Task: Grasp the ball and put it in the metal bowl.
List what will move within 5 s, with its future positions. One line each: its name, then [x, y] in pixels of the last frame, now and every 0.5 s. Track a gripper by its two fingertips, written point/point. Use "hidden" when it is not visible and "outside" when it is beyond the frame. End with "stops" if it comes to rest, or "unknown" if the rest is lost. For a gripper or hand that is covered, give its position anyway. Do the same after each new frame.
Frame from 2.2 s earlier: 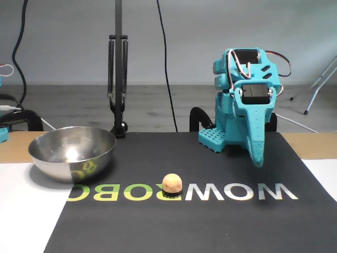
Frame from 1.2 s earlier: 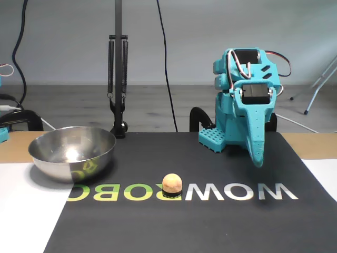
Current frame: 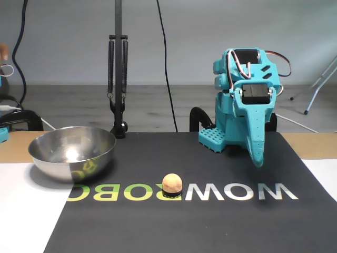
gripper: [259, 163]/[259, 163] [259, 163]/[259, 163] [256, 161]/[256, 161] [252, 125]/[252, 125] [247, 118]/[247, 118] [245, 143]/[245, 143] [244, 147]/[244, 147] [244, 151]/[244, 151] [242, 148]/[242, 148] [239, 148]/[239, 148] [217, 149]/[217, 149]

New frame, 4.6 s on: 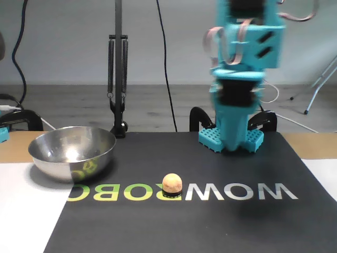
gripper: [234, 150]/[234, 150] [214, 149]/[214, 149] [187, 144]/[187, 144] [181, 155]/[181, 155] [181, 155]/[181, 155] [184, 157]/[184, 157] [183, 171]/[183, 171] [183, 172]/[183, 172] [183, 172]/[183, 172] [176, 166]/[176, 166] [175, 166]/[175, 166]

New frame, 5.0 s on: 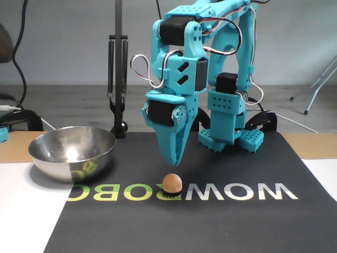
gripper: [175, 166]/[175, 166] [172, 168]/[172, 168] [175, 170]/[175, 170] [175, 171]/[169, 176] [175, 171]/[168, 177] [173, 171]/[165, 177] [176, 172]/[168, 178] [176, 172]/[168, 178] [177, 172]/[169, 179] [177, 172]/[160, 186] [175, 175]/[158, 189]

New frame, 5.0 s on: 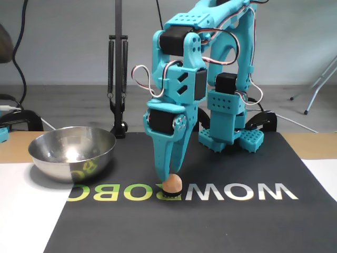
tan ball with black base: [172, 186] [172, 186] [172, 186] [172, 186] [172, 186] [172, 186] [172, 177] [168, 155] [160, 140] [150, 135] [132, 131]
gripper: [175, 175]/[158, 189] [176, 177]/[159, 191] [178, 180]/[160, 195] [178, 180]/[161, 196] [178, 181]/[164, 195] [178, 181]/[164, 195] [179, 173]/[164, 186] [173, 144]/[156, 154] [171, 137]/[154, 146] [161, 132]/[142, 138] [140, 129]/[117, 133]

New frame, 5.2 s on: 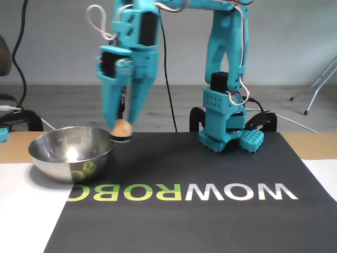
tan ball with black base: [121, 131] [97, 125] [80, 128] [75, 133] [71, 139] [71, 141] [72, 143] [74, 147] [83, 161] [74, 158] [79, 159]
gripper: [127, 128]/[101, 131] [103, 122]/[75, 123] [86, 126]/[57, 127] [85, 135]/[57, 138] [77, 136]/[48, 136] [79, 140]/[50, 141] [79, 140]/[45, 141] [79, 140]/[44, 141] [79, 140]/[44, 141] [79, 140]/[66, 141] [79, 138]/[78, 138]

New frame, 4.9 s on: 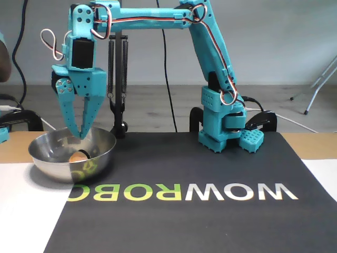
gripper: [79, 138]/[78, 138] [93, 141]/[92, 141] [121, 139]/[121, 139] [172, 138]/[171, 138] [222, 143]/[222, 144] [258, 146]/[258, 146] [259, 148]/[260, 148] [258, 147]/[258, 147] [253, 152]/[253, 152] [254, 142]/[254, 142] [255, 138]/[255, 138]

